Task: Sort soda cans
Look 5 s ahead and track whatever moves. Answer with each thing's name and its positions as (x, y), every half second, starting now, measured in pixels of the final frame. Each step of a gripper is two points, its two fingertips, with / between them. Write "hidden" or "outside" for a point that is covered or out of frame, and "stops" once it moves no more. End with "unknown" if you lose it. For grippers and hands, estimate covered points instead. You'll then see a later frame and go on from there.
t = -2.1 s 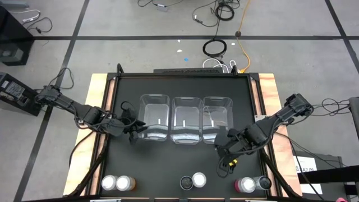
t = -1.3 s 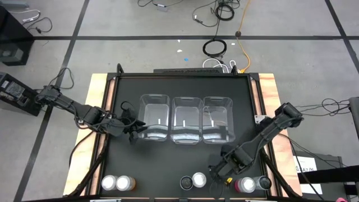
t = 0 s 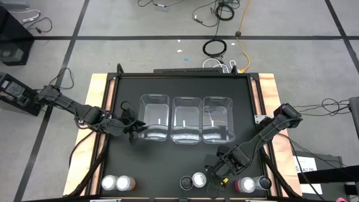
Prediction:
right gripper: (204, 167)/(211, 178) (205, 166)/(212, 178) (202, 170)/(209, 182) (199, 174)/(206, 186) (195, 176)/(203, 187) (194, 177)/(201, 187) (194, 177)/(200, 186) (194, 175)/(200, 183) (193, 167)/(199, 176) (193, 154)/(198, 163) (192, 136)/(195, 147)

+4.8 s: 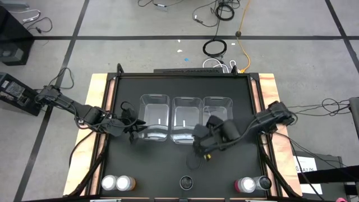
right gripper: (194, 143)/(198, 153) (188, 127)/(191, 138) (183, 112)/(184, 122) (179, 103)/(179, 113) stops

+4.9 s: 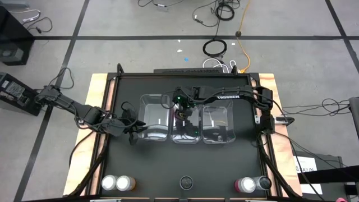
left gripper: (146, 124)/(147, 128) (146, 124)/(147, 128) (146, 124)/(147, 128) (146, 124)/(147, 129) (146, 125)/(147, 130) (147, 123)/(149, 130) (147, 121)/(152, 130) (149, 125)/(152, 134) (153, 146)/(148, 149) (145, 171)/(134, 175) (140, 176)/(128, 182)
right gripper: (178, 101)/(178, 116) (186, 103)/(186, 117) (193, 104)/(195, 117) (201, 116)/(204, 128) (208, 144)/(215, 154) (212, 154)/(220, 163) (215, 159)/(223, 167) (216, 161)/(224, 169) stops

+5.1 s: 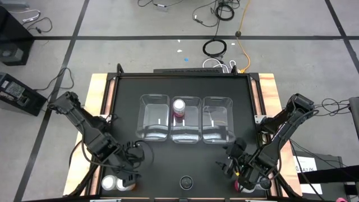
orange drink bottle with white cap: (126, 183) (126, 183) (126, 183) (126, 183) (126, 183) (126, 183) (126, 183) (129, 181) (132, 180) (146, 172) (156, 150)
left gripper: (140, 176)/(127, 182) (138, 175)/(124, 181) (136, 181)/(123, 186) (133, 181)/(122, 189) (131, 178)/(122, 190) (130, 178)/(122, 190) (128, 178)/(122, 190) (131, 176)/(125, 188) (135, 174)/(128, 186) (149, 166)/(142, 178) (157, 143)/(153, 156)

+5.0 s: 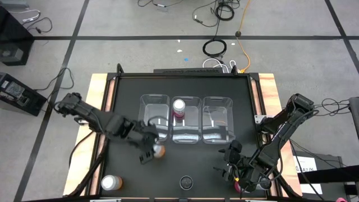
orange drink bottle with white cap: (156, 150) (156, 125) (159, 112) (161, 108) stops
left gripper: (157, 143)/(153, 156) (156, 118)/(154, 130) (159, 105)/(158, 116) (161, 101)/(160, 112) (162, 100)/(161, 111) (162, 100)/(162, 111) (162, 100)/(162, 111) (163, 99)/(163, 113) (163, 98)/(163, 114) (159, 98)/(159, 114) (155, 98)/(155, 113)

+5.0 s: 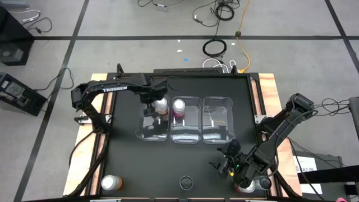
left gripper: (155, 98)/(155, 113) (145, 99)/(145, 112) (134, 113)/(132, 124) (131, 137)/(124, 147) (123, 153)/(114, 163) (116, 170)/(103, 179) (112, 177)/(98, 186) (112, 176)/(100, 188) (114, 177)/(103, 189) (116, 178)/(106, 189) (115, 178)/(107, 189)

